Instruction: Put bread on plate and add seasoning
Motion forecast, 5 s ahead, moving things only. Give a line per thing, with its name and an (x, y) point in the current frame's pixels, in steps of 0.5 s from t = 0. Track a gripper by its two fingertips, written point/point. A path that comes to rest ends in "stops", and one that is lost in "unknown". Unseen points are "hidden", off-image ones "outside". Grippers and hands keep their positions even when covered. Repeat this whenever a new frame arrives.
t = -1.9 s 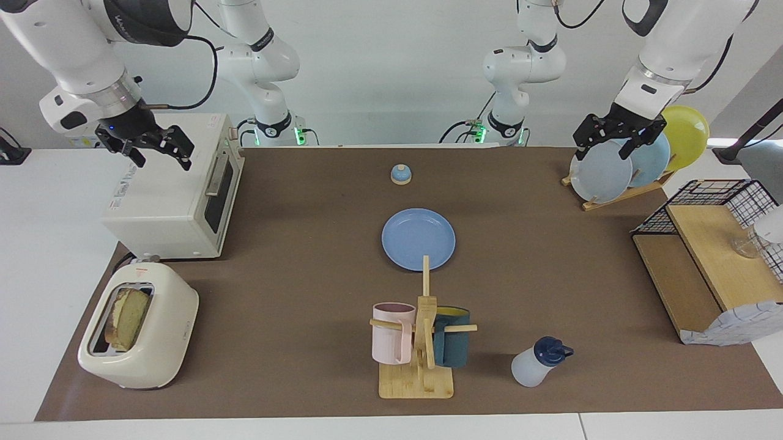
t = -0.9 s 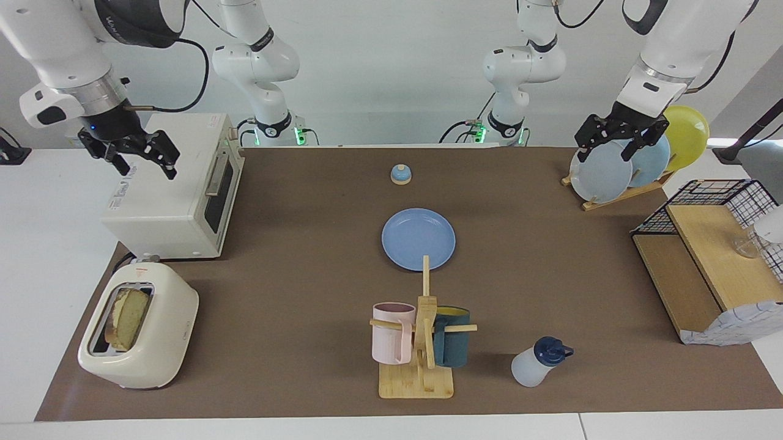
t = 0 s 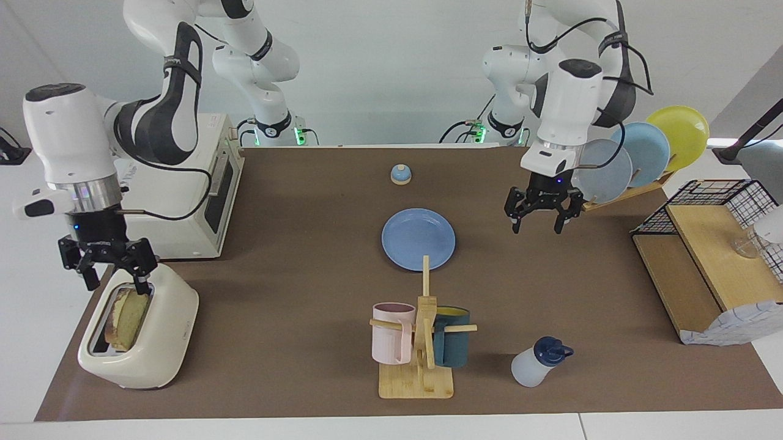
slice of bread: (126, 320) (126, 320) (126, 320) (126, 307) (232, 253) (337, 218) (404, 219) (434, 227) (432, 231) (422, 234) (418, 236)
seasoning bottle with blue cap: (540, 362) (540, 362) (540, 362) (540, 362) (540, 362) (540, 362) (540, 362) (542, 363) (554, 366) (556, 340) (557, 311)
robot's left gripper: (518, 233)/(557, 233) (491, 299)/(527, 296) (506, 334)/(541, 327) (504, 343)/(541, 337) (510, 351)/(547, 344) (517, 365)/(554, 358) (520, 369)/(558, 362) (526, 373)/(553, 369) (548, 377)/(569, 374) (546, 349)/(566, 348) (541, 318)/(562, 320)
robot's right gripper: (96, 289)/(142, 293) (107, 305)/(145, 305) (118, 308)/(130, 306) (100, 289)/(106, 288) (219, 201)/(224, 200) (344, 196)/(347, 196) (425, 212)/(427, 211) (435, 214)/(438, 213) (421, 222)/(423, 222) (407, 225)/(410, 225) (396, 226)/(402, 226)

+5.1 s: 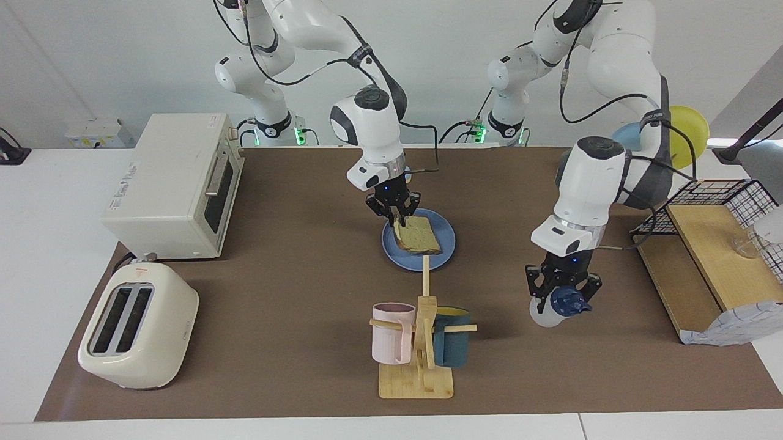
seasoning bottle with blue cap: (558, 306) (548, 261) (482, 206) (461, 200) (450, 198) stops
robot's left gripper: (544, 308)/(566, 312) (522, 244)/(540, 253) (470, 198)/(483, 210) (457, 200)/(466, 214) (445, 198)/(454, 212) stops
robot's right gripper: (394, 226)/(405, 226) (384, 219)/(419, 216) (386, 211)/(423, 206) (385, 180)/(421, 176) (408, 173)/(433, 168) (414, 183)/(435, 179) (420, 184)/(434, 181) (424, 185)/(432, 184) (426, 185)/(430, 184) stops

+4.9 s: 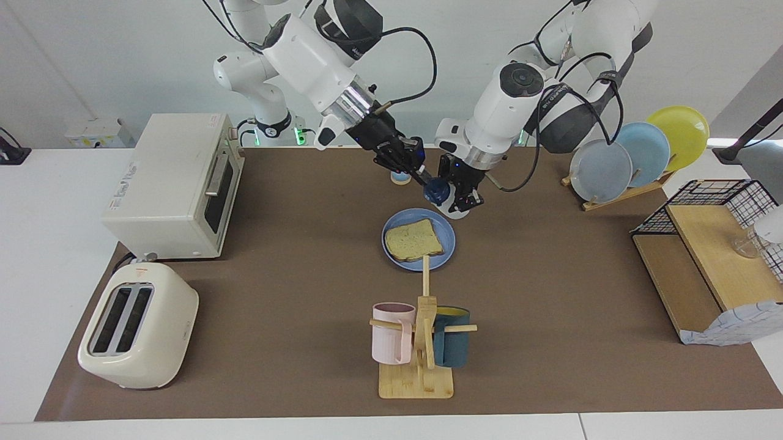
seasoning bottle with blue cap: (450, 198) (449, 197) (453, 199) (455, 202) (457, 203) (460, 218) (478, 219) (497, 230) (466, 223) (487, 240) (458, 230)
robot's left gripper: (443, 197)/(452, 212) (442, 196)/(451, 211) (446, 199)/(455, 213) (454, 202)/(462, 214) (462, 201)/(468, 213) (465, 219)/(469, 230) (485, 218)/(489, 228) (507, 227)/(510, 237) (470, 220)/(467, 230) (499, 241)/(496, 251) (469, 230)/(463, 240)
robot's right gripper: (425, 184)/(426, 183) (399, 195)/(416, 193) (306, 214)/(335, 217) (196, 167)/(236, 168) (156, 159)/(198, 163) (144, 147)/(187, 152) (149, 155)/(191, 160) stops

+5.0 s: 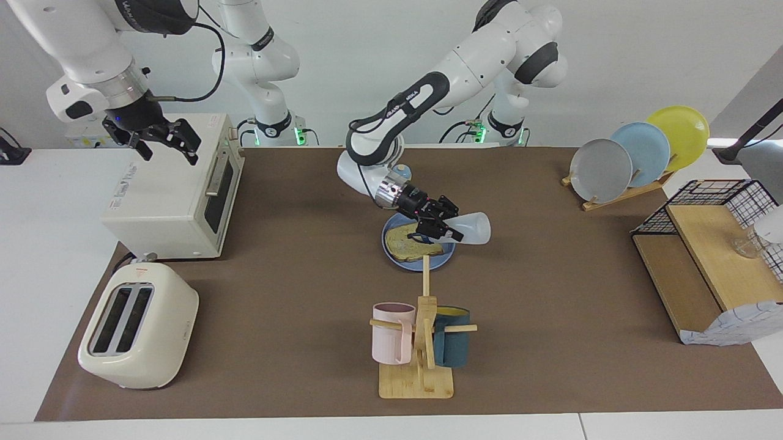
seasoning bottle with blue cap: (458, 230) (483, 240) (465, 219) (498, 241) (523, 296) (534, 330) (543, 349) stops
robot's left gripper: (469, 230)/(463, 240) (494, 240)/(489, 251) (474, 219)/(473, 228) (496, 242)/(512, 249) (510, 302)/(531, 305) (522, 340)/(542, 343) (532, 355)/(552, 359) (530, 360)/(550, 364) (522, 353)/(561, 360) (521, 323)/(561, 330) (487, 263)/(526, 267)

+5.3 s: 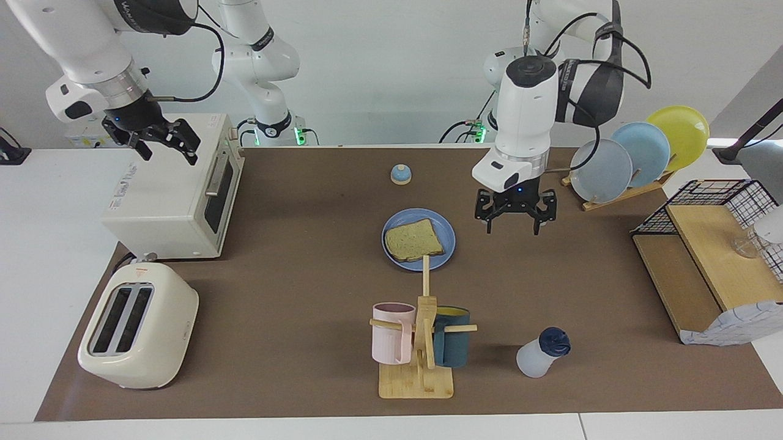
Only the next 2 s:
robot's left gripper: (492, 232)/(535, 232) (550, 197)/(597, 193) (577, 183)/(624, 175) (602, 166)/(645, 161) (575, 169)/(617, 168)

